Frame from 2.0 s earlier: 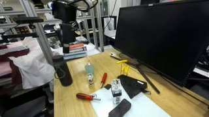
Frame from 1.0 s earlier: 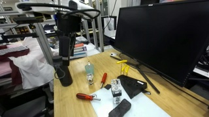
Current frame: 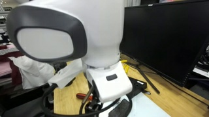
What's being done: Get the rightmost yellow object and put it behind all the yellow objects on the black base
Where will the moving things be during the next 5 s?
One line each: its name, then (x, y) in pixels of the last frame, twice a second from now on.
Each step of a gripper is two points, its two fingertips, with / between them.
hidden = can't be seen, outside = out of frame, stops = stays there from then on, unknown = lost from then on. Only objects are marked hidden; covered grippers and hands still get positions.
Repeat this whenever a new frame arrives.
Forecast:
gripper: outside/(107, 95) outside/(108, 98) outside outside outside outside outside outside outside outside outside

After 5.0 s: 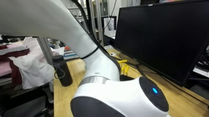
yellow T-handle hex key: hidden (75, 114) (57, 71) (51, 50) (47, 32) (49, 32) (57, 30) (74, 29) (95, 32) (104, 34) hidden
gripper: outside (80, 116)/(81, 114) (58, 74)/(59, 72) (48, 47)/(49, 45) (50, 35)/(51, 33) (52, 36)/(53, 34) (56, 34)/(57, 32) (75, 32)/(76, 30) (95, 34)/(96, 33) (106, 37)/(107, 35) (106, 37)/(107, 35)

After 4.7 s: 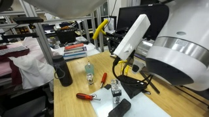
yellow T-handle hex key: (106, 34) hidden hidden hidden (130, 53) (132, 57) (133, 59) (132, 62) (132, 65) (133, 69) (134, 69)
gripper: (106, 37)/(107, 35) (106, 37)/(107, 36) (114, 43)/(115, 42) (125, 46)/(126, 45) (129, 51)/(131, 51) (130, 58)/(131, 57) (130, 59)/(131, 59) (129, 61)/(131, 60) (130, 64)/(131, 64) (131, 68)/(133, 68) (133, 69)/(134, 69)

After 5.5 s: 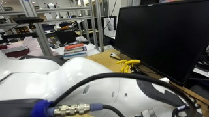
yellow T-handle hex key: (133, 69) (134, 69) (134, 69) (133, 69) (133, 68) (133, 68) (134, 70) (134, 71) (135, 72) (135, 74) (134, 74)
gripper: (131, 68)/(132, 68) (133, 69)/(134, 69) (132, 69)/(133, 68) (132, 69)/(133, 68) (132, 67)/(133, 67) (132, 68)/(133, 68) (132, 70)/(133, 70) (132, 71)/(133, 71) (133, 72)/(134, 71) (132, 73)/(136, 73) (131, 74)/(140, 73)

